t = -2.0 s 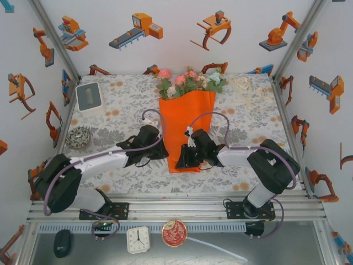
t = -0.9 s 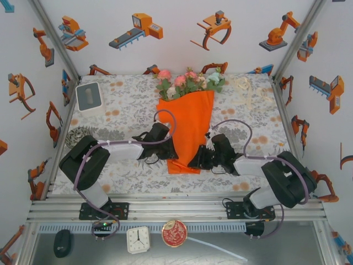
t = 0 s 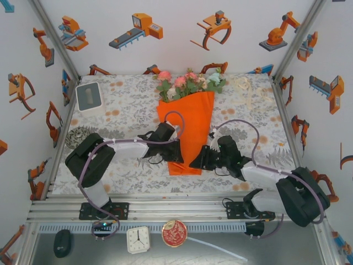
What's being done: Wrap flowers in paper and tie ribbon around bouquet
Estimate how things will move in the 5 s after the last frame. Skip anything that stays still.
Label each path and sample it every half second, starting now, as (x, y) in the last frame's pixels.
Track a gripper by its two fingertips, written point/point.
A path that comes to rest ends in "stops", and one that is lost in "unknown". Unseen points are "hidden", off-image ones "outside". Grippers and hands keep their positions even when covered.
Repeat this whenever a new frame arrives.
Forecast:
cream ribbon: (249, 93) (249, 93) (249, 93) (249, 93) (248, 93) (248, 93) (248, 93) (241, 93) (225, 98) (216, 112) (221, 112)
robot's left gripper: (180, 153)/(184, 153) (180, 153)/(183, 153) (179, 153)/(183, 153) (177, 147)/(184, 147) (178, 134)/(186, 136) (178, 128)/(186, 134) (177, 128)/(185, 135) (172, 123)/(182, 131) (181, 101)/(193, 111) (205, 95)/(215, 104) (207, 104)/(207, 104)
robot's right gripper: (192, 157)/(196, 158) (199, 167)/(200, 167) (203, 151)/(204, 152) (203, 140)/(208, 142) (212, 124)/(218, 127) (252, 91)/(259, 96) (250, 96)/(253, 97) (256, 74)/(256, 74) (233, 56)/(233, 56) (219, 62)/(219, 62) (234, 62)/(234, 62)

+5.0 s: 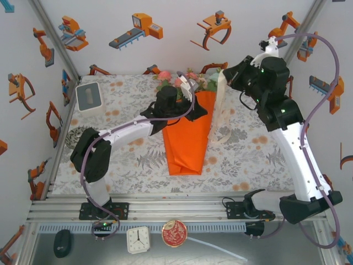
cream ribbon: (221, 112) (224, 112) (224, 110) (215, 109) (161, 124) (180, 140) (179, 140) (177, 159) (176, 175) (174, 175) (170, 173)
robot's left gripper: (208, 104)/(208, 104) (214, 105)/(221, 114) (215, 117)/(217, 119) (192, 84)/(192, 84) (103, 115)/(103, 115) (91, 134)/(91, 134) (93, 132)/(93, 132) (72, 138)/(72, 138) (72, 156)/(72, 154) (90, 151)/(92, 149) (95, 140)/(103, 129)
robot's right gripper: (234, 62)/(234, 62) (240, 61)/(240, 61) (241, 58)/(241, 58) (246, 68)/(246, 68) (184, 128)/(186, 127) (238, 116)/(247, 121) (234, 126)/(236, 128) (280, 123)/(280, 123) (296, 149)/(296, 149) (277, 156)/(277, 156) (268, 132)/(275, 143)

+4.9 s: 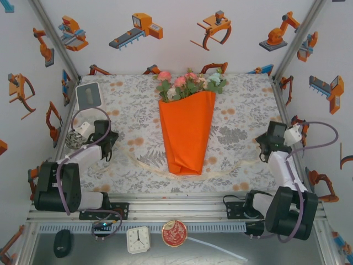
flower bouquet in orange paper: (188, 119) (188, 119) (188, 119) (188, 119) (188, 116) (188, 124) (188, 127) stops
robot's left gripper: (97, 142)/(104, 133) (127, 115)/(137, 106) (156, 126)/(167, 119) (163, 127)/(169, 124) (166, 125)/(166, 125) (168, 129)/(168, 129) (163, 137)/(167, 135) (151, 134)/(160, 130) (109, 138)/(121, 130) (102, 145)/(116, 136) (97, 141)/(108, 130)
robot's right gripper: (271, 138)/(278, 149) (226, 118)/(235, 126) (209, 127)/(217, 133) (206, 128)/(212, 133) (209, 127)/(209, 128) (208, 130)/(208, 130) (207, 141)/(212, 145) (217, 133)/(225, 139) (255, 139)/(264, 150) (258, 146)/(258, 146) (260, 118)/(260, 118)

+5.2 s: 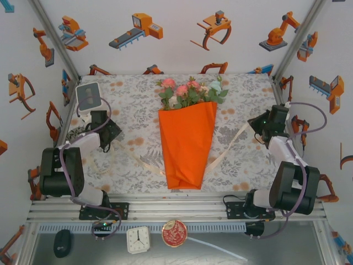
cream ribbon: (168, 166) (168, 166) (168, 157) (167, 144) (172, 143) (179, 142) (179, 142) (179, 142) (179, 141) (178, 137) (172, 131)
robot's left gripper: (102, 135)/(111, 127) (109, 135)/(112, 133) (109, 117)/(109, 117) (116, 117)/(121, 115) (111, 121)/(123, 116) (114, 141)/(121, 136) (116, 148)/(118, 136) (111, 148)/(112, 140) (106, 130)/(106, 130) (131, 108)/(131, 108) (131, 103)/(131, 103)
robot's right gripper: (257, 117)/(257, 117) (256, 116)/(256, 116) (258, 110)/(258, 110) (256, 111)/(256, 111) (274, 105)/(274, 105) (288, 98)/(288, 98) (285, 98)/(285, 98) (285, 98)/(285, 98) (292, 102)/(292, 102) (281, 91)/(281, 91) (158, 90)/(161, 91)

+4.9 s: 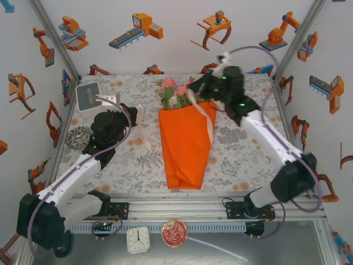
cream ribbon: (171, 130) (175, 133) (178, 136) (183, 136) (183, 136) (183, 136) (184, 134) (185, 131) stops
robot's left gripper: (132, 101)/(132, 101) (132, 103)/(132, 103) (193, 90)/(194, 92) (179, 92)/(189, 101) (159, 112)/(168, 119) (162, 115)/(171, 122) (171, 119)/(177, 127) (186, 127)/(189, 134) (183, 124)/(187, 131) (175, 116)/(180, 123) (188, 116)/(193, 125)
robot's right gripper: (195, 77)/(195, 77) (153, 96)/(163, 96) (212, 101)/(222, 105) (212, 106)/(223, 107) (198, 112)/(207, 110) (207, 117)/(215, 118) (209, 119)/(209, 119) (213, 99)/(213, 99) (211, 94)/(211, 94) (207, 100)/(207, 100) (198, 90)/(198, 90)

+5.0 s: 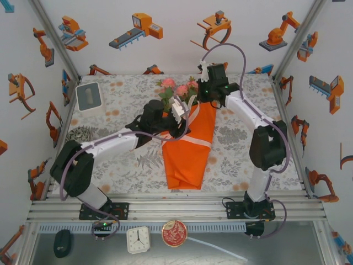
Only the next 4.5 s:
cream ribbon: (183, 129) (183, 129) (183, 129) (183, 130) (184, 136) stops
robot's left gripper: (189, 116)/(193, 125) (194, 126)/(198, 137) (191, 132)/(194, 140) (191, 137)/(191, 137) (193, 128)/(193, 128) (192, 126)/(192, 126) (195, 122)/(195, 123) stops
robot's right gripper: (198, 90)/(198, 90) (198, 89)/(198, 89) (198, 90)/(198, 90) (197, 92)/(197, 92) (192, 127)/(192, 127) (200, 121)/(203, 122) (199, 132)/(203, 135) (201, 135)/(207, 140) (201, 135)/(202, 136) (204, 132)/(204, 132)

